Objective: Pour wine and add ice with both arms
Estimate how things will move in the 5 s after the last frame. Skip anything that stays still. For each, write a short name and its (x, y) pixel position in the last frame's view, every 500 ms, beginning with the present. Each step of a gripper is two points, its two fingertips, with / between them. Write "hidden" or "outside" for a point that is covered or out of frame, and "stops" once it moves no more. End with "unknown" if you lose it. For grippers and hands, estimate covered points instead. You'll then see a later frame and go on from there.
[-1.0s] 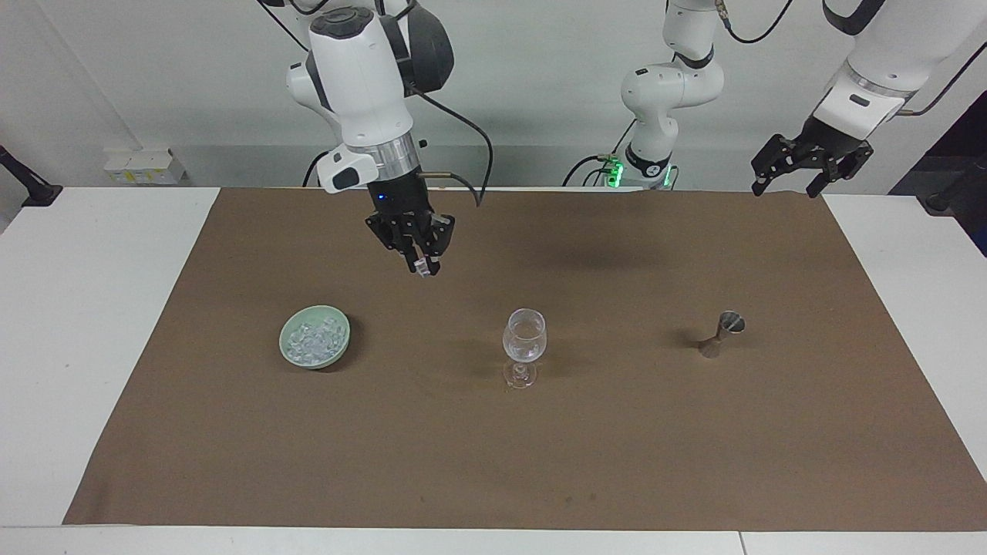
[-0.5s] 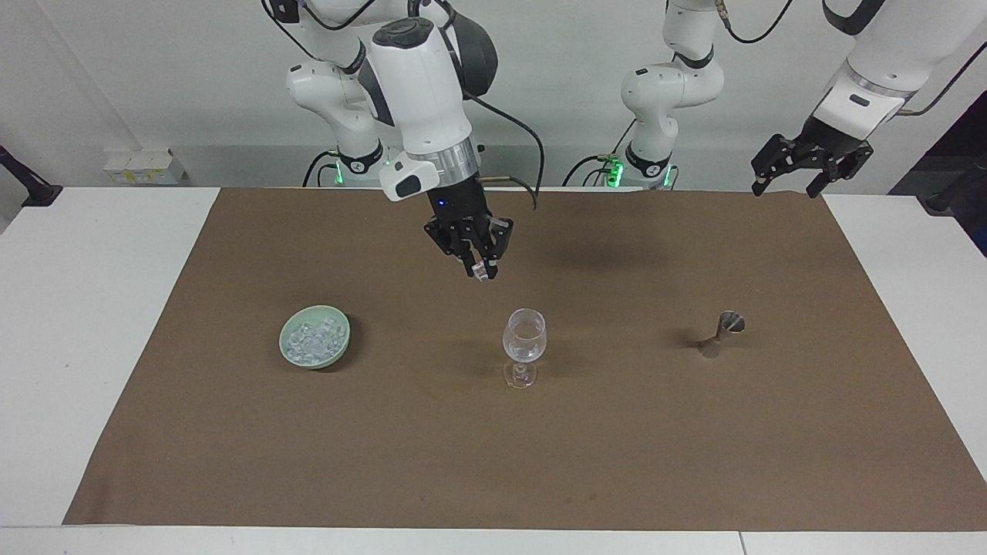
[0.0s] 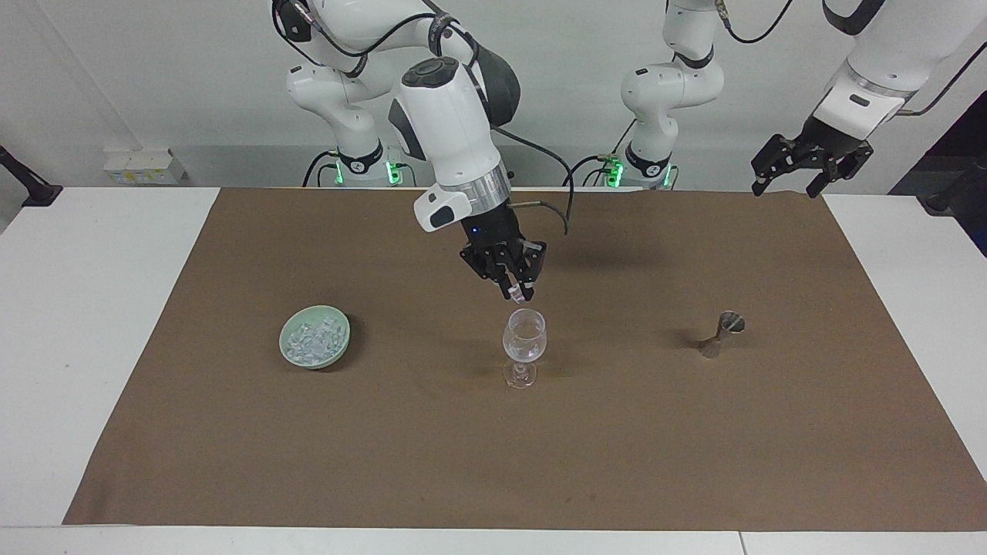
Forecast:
clear ice cube: (517, 294) (518, 302) (520, 311) (523, 319) (524, 321) (525, 321) (526, 328) (526, 344) stops
left gripper: (507, 298)/(527, 298) (509, 304)/(531, 305) (511, 313)/(531, 314) (514, 322)/(534, 323) (517, 324)/(537, 324) (517, 323)/(537, 324) (516, 322)/(539, 324) (512, 315)/(537, 317) (475, 285)/(512, 288) (368, 248)/(425, 251) (307, 232)/(367, 235)

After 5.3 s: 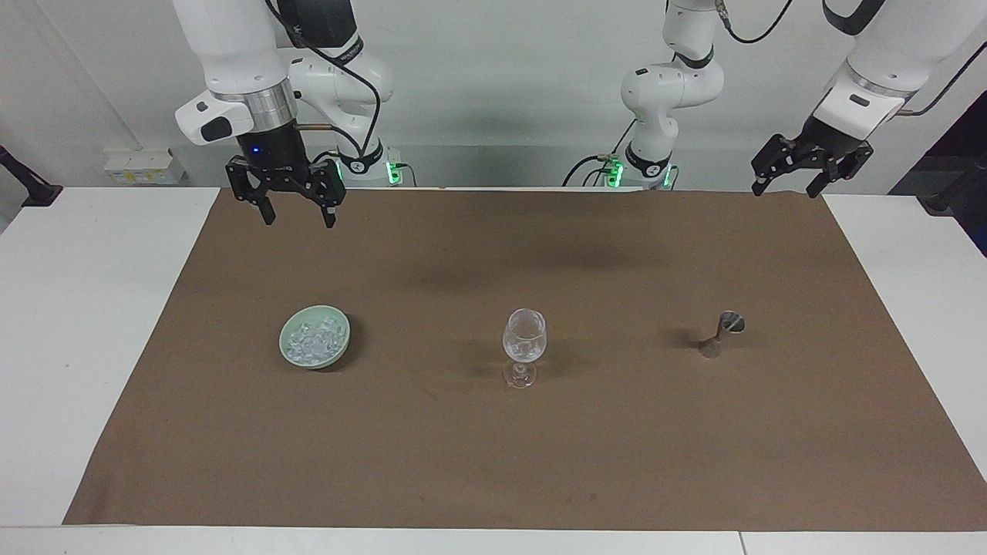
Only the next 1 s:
left gripper: (270, 224)/(330, 227) (262, 224)/(322, 227) (273, 204)/(332, 208)

